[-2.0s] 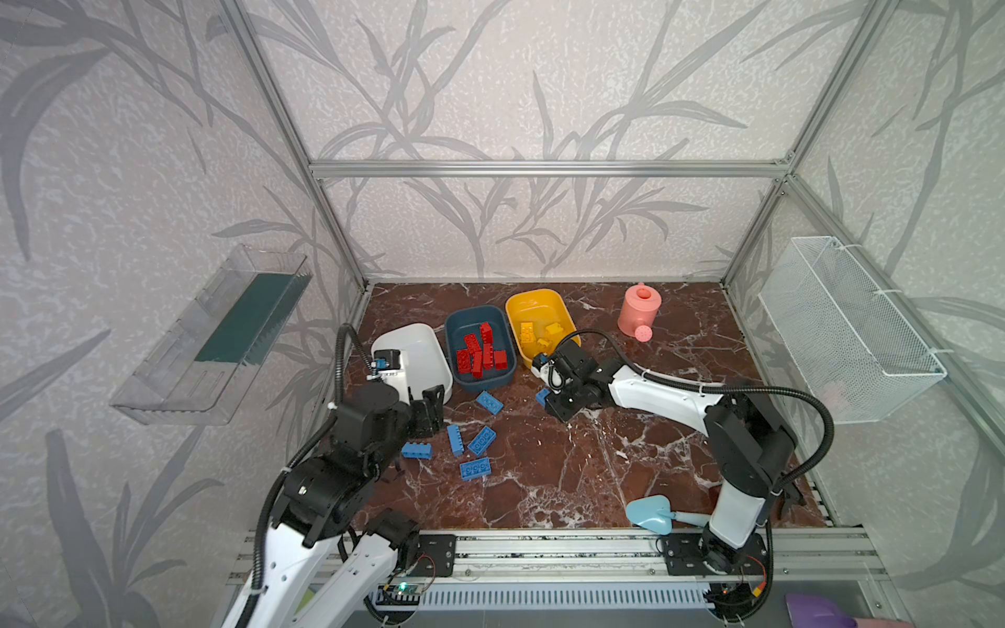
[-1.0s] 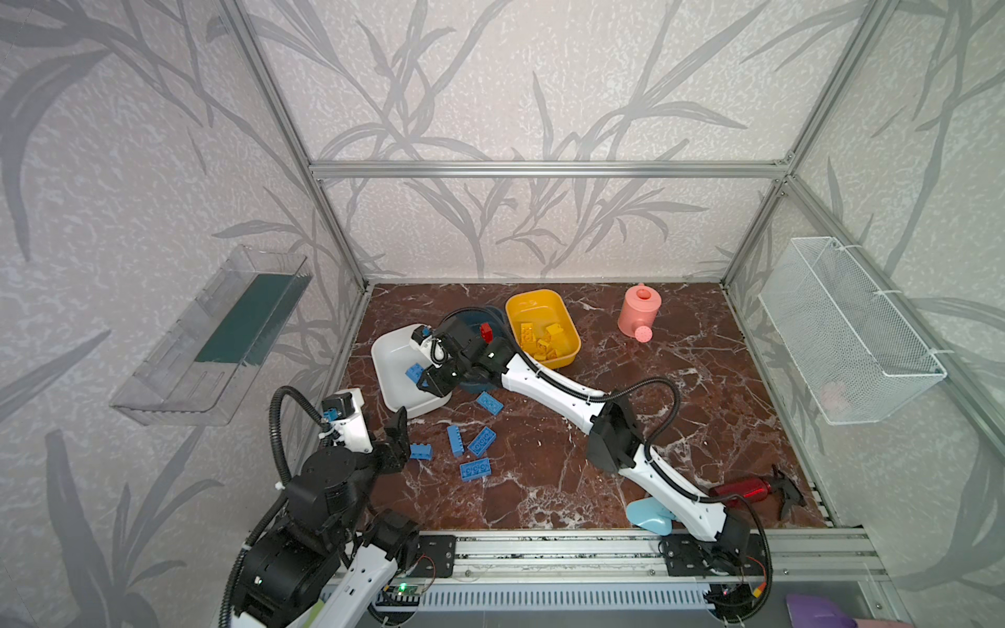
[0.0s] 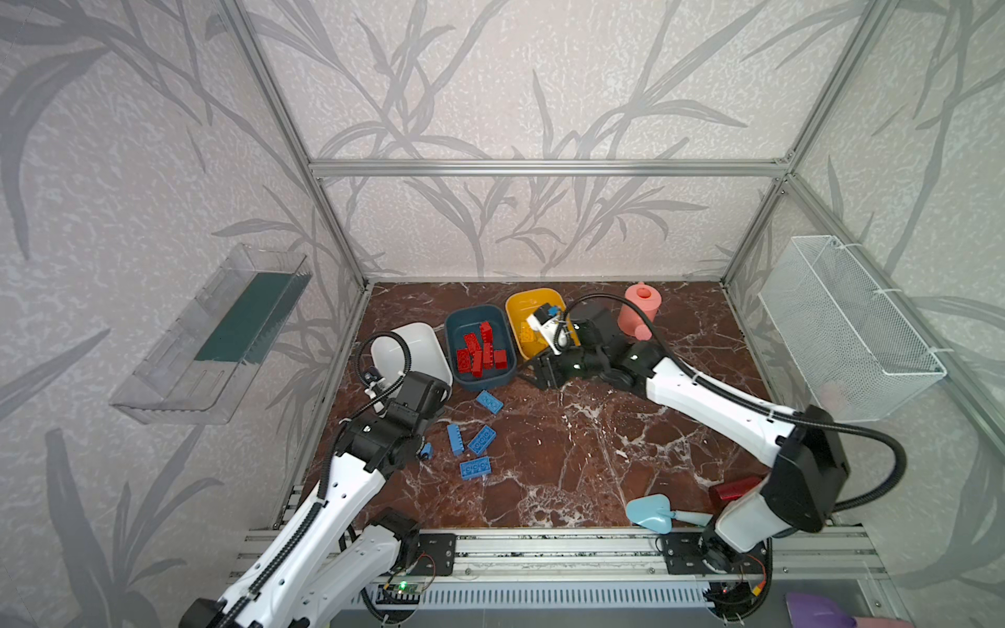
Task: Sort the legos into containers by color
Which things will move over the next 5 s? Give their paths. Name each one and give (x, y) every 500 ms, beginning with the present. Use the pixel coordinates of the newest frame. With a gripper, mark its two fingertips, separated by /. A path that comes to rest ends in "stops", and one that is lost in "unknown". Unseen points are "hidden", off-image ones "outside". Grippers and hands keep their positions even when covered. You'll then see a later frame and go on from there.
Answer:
blue lego brick: (416, 451) hidden hidden hidden hidden hidden (433, 378) stops
robot's left gripper: (382, 427)/(422, 398) (399, 450)/(424, 422) (409, 453)/(426, 434) (414, 451)/(420, 444) (416, 409)/(423, 404) (431, 378)/(439, 375) (418, 379)/(427, 374) (407, 370)/(438, 351) (402, 381)/(439, 363) (398, 409)/(437, 395) (399, 408)/(438, 395)
robot's right gripper: (514, 374)/(530, 362) (570, 414)/(585, 405) (568, 415)/(582, 406) (568, 414)/(583, 405) (569, 415)/(583, 407) (568, 424)/(581, 417) (563, 423)/(577, 415) (551, 434)/(571, 418) (519, 432)/(542, 411) (493, 429)/(513, 411) (485, 422)/(502, 406)

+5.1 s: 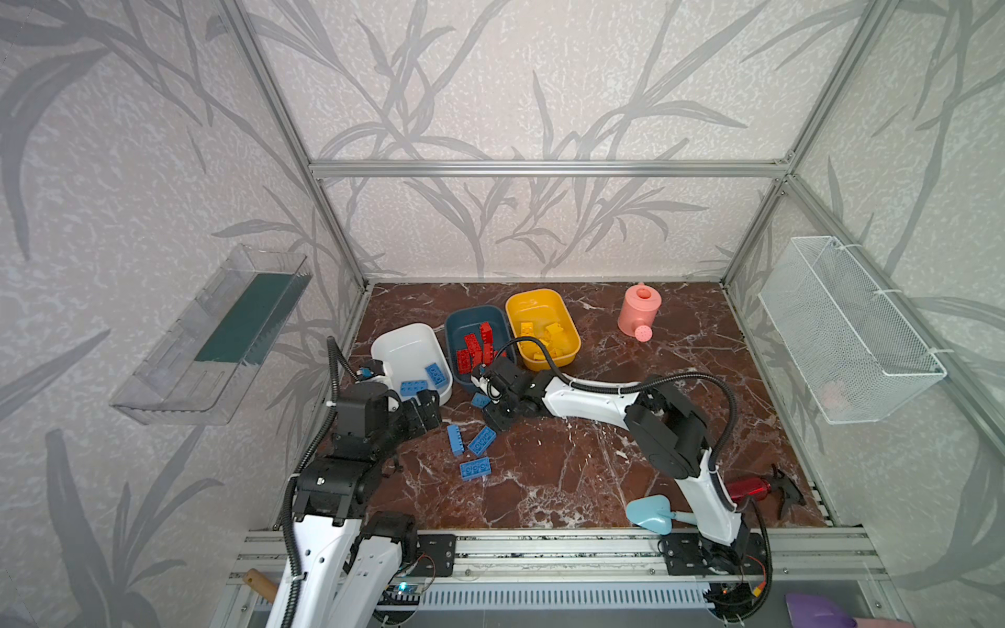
blue lego brick: (482, 402) (481, 401) (479, 400) (467, 391) (452, 379) (435, 371) (432, 374) (435, 377) hidden (437, 378) (437, 378)
robot's left gripper: (399, 408)/(438, 395) (401, 408)/(440, 395) (401, 408)/(440, 395) (398, 408)/(437, 395) (383, 408)/(423, 394) (371, 415)/(412, 396) (370, 415)/(411, 397) (381, 411)/(421, 394) (427, 430)/(461, 419) (434, 446)/(462, 435) (443, 445)/(456, 441)
robot's right gripper: (484, 421)/(501, 405) (479, 419)/(500, 398) (480, 415)/(494, 401) (486, 415)/(495, 406) (474, 397)/(483, 388) (435, 382)/(445, 374) (419, 390)/(434, 379) (435, 389)/(457, 372) (523, 400)/(545, 386) (548, 413)/(572, 400) (547, 411)/(570, 398)

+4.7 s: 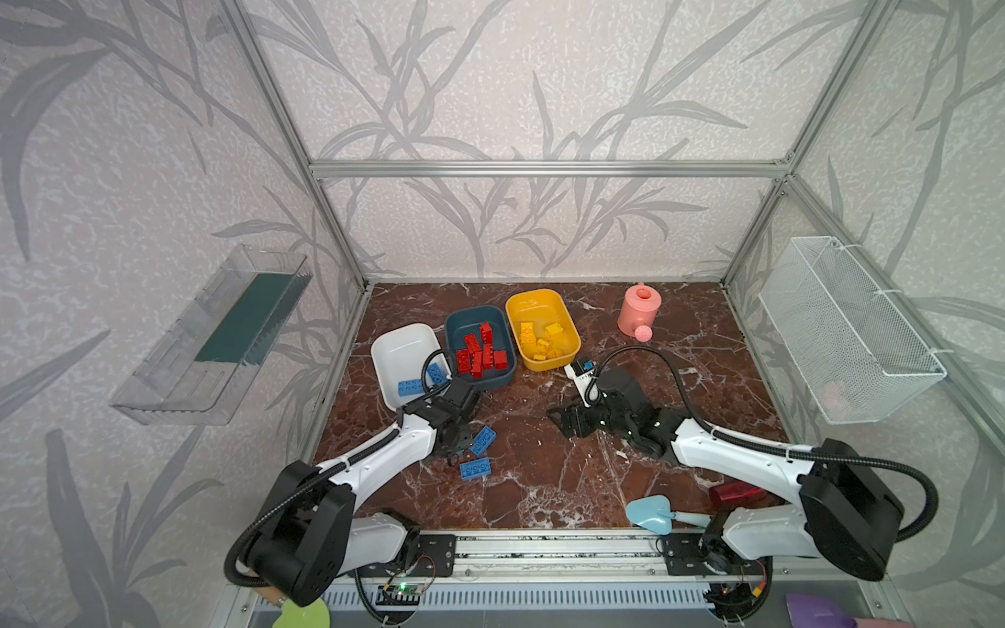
robot's left gripper: (436, 446)/(461, 437) (444, 443)/(453, 440) (437, 400)/(446, 396) (422, 388)/(430, 384) (410, 382)/(431, 373) (398, 385)/(435, 366) (389, 408)/(429, 390) stops
robot's right gripper: (547, 413)/(571, 399) (547, 411)/(570, 398) (548, 410)/(571, 397) (546, 413)/(569, 399) (543, 419)/(566, 403) (520, 434)/(547, 406) (489, 458)/(516, 426) (471, 457)/(497, 424) stops

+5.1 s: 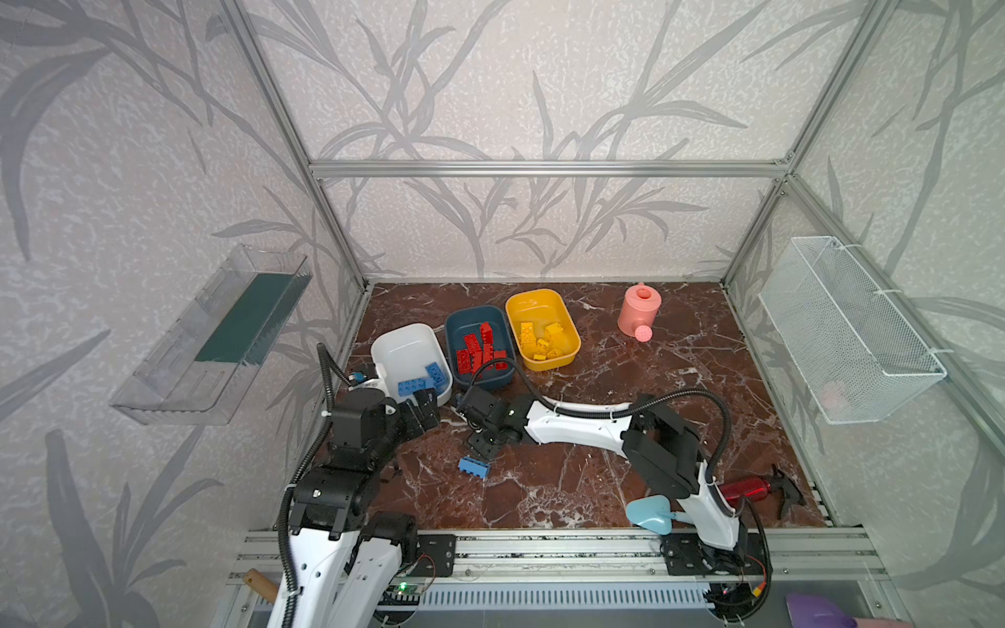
blue lego brick: hidden hidden hidden hidden hidden hidden (509, 392) (463, 386) (429, 382) hidden (422, 397)
robot's left gripper: (394, 407)/(434, 392) (393, 407)/(434, 392) (394, 407)/(435, 391) (409, 409)/(451, 397) (409, 409)/(450, 398) (405, 410)/(447, 398) (375, 411)/(418, 396) (368, 413)/(412, 395) (386, 413)/(429, 398) (429, 429)/(467, 423) (450, 462)/(487, 464)
robot's right gripper: (472, 448)/(491, 424) (473, 442)/(490, 421) (484, 445)/(508, 418) (563, 425)/(595, 410) (585, 433)/(614, 426) (582, 430)/(596, 427) (487, 394)/(499, 389) (422, 388)/(433, 382) (426, 384)/(449, 371) (528, 380)/(553, 370) (575, 416)/(602, 406)

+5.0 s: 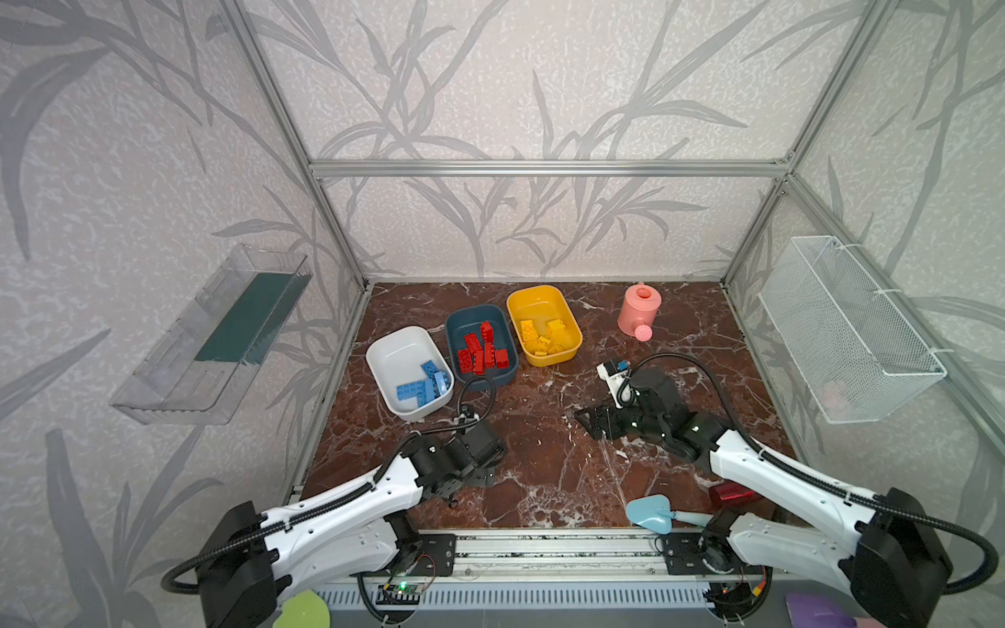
robot's left gripper: (449, 461)/(487, 463) (460, 465)/(492, 469) (463, 461)/(489, 464) (429, 392)/(455, 384) (402, 376)/(427, 365) (385, 361)/(425, 344) (379, 404)/(420, 396) (393, 377)/(433, 374) (398, 365)/(436, 362) stops
robot's right gripper: (575, 416)/(601, 405) (572, 415)/(598, 404) (572, 415)/(598, 405) (571, 418)/(596, 407) (575, 416)/(602, 406) (621, 382)/(663, 377) (660, 387)/(703, 385) (656, 374)/(698, 375) (647, 371)/(687, 368) stops

